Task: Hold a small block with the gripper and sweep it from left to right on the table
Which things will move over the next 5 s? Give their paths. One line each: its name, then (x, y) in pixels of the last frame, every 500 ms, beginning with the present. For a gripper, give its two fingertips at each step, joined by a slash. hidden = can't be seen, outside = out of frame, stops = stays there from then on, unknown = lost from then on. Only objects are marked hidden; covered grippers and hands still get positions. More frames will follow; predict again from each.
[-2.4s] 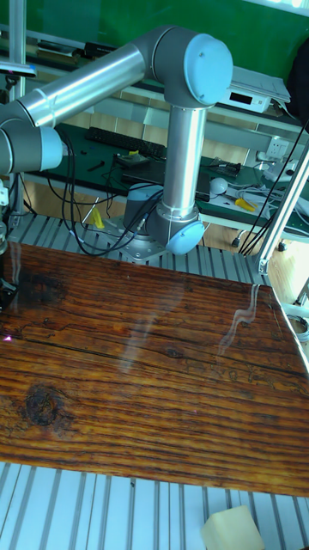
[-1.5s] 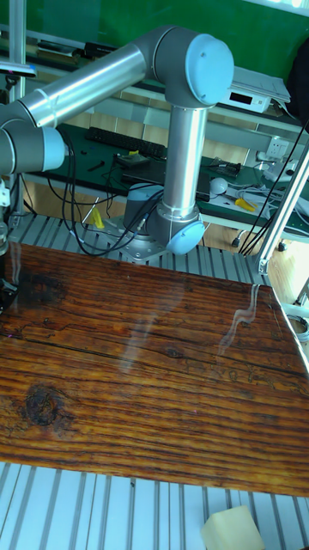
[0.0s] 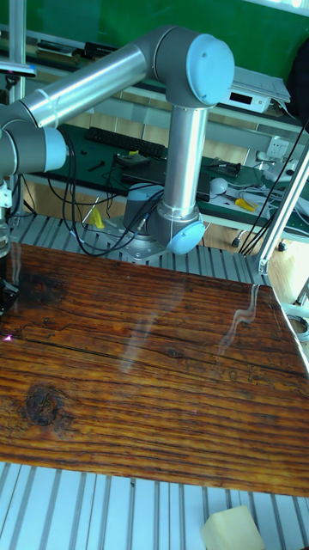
small beige block: hidden hidden hidden hidden hidden hidden (0, 321) (2, 322) (3, 322) (5, 322) (8, 320)
black two-finger gripper: outside outside outside outside outside outside (0, 324)/(4, 328) (0, 325)/(7, 328) (0, 325)/(10, 329) (0, 325)/(13, 329) (2, 323)/(17, 327)

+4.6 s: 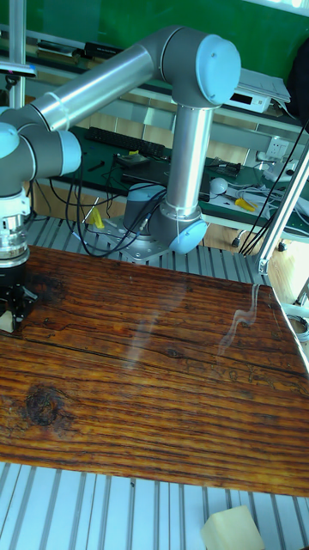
small beige block: (6, 322) (9, 319) (13, 315) (17, 312) (16, 316) (14, 319) (15, 320) (16, 320) stops
black two-finger gripper: (0, 325)/(14, 329) (3, 322)/(17, 326) (6, 319)/(22, 323) (9, 316)/(25, 320) (8, 320)/(24, 324) (6, 323)/(23, 327) (7, 324)/(24, 328) (9, 324)/(25, 328) stops

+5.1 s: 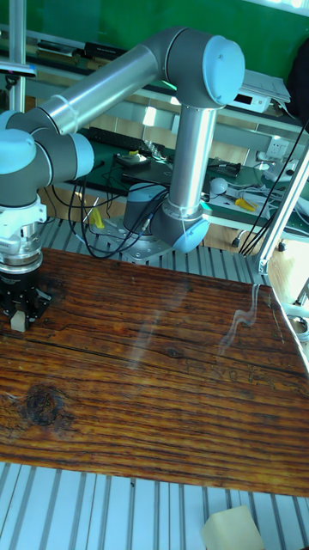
small beige block: (18, 321) (20, 321) (20, 321) (21, 321) (21, 321) (22, 322) (23, 322) (28, 323) (34, 324) (38, 325) (40, 325)
black two-finger gripper: (10, 325)/(27, 329) (11, 325)/(28, 329) (12, 325)/(29, 329) (13, 326)/(29, 329) (14, 326)/(30, 329) (14, 326)/(31, 329) (15, 326)/(31, 330) (20, 327)/(37, 331) (26, 328)/(42, 332) (30, 329)/(46, 333) (33, 329)/(49, 333)

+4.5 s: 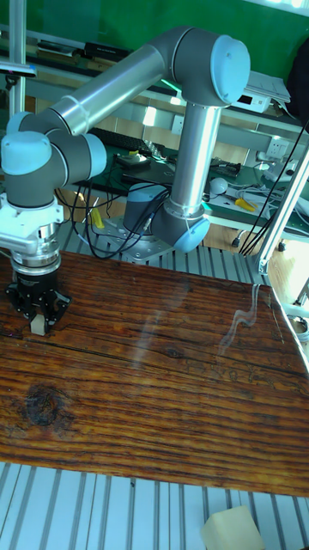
small beige block: (38, 325) (40, 325) (42, 326) (42, 324) (44, 323) (45, 322) (45, 322) (40, 322) (36, 323) (33, 323) (32, 321)
black two-finger gripper: (30, 329)/(46, 333) (33, 329)/(49, 333) (35, 329)/(51, 334) (35, 328)/(51, 332) (36, 327)/(52, 331) (38, 326)/(54, 329) (38, 326)/(54, 328) (32, 327)/(49, 329) (27, 328)/(44, 329) (24, 328)/(41, 329) (23, 326)/(40, 328)

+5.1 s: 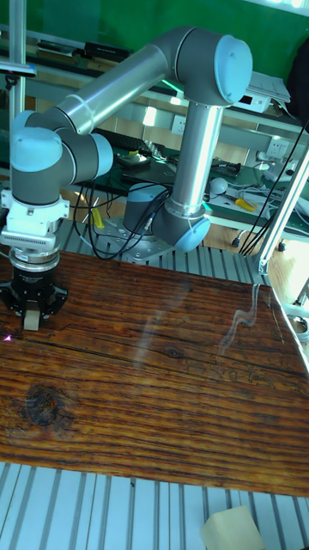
small beige block: (32, 320) (31, 322) (31, 323) (31, 324) (31, 324) (33, 324) (33, 324) (34, 325) (35, 325) stops
black two-finger gripper: (23, 326)/(40, 327) (22, 327)/(39, 329) (22, 328)/(39, 330) (22, 329)/(39, 331) (23, 330)/(39, 331) (24, 330)/(41, 331) (25, 330)/(42, 331) (25, 330)/(42, 332) (26, 331)/(43, 332) stops

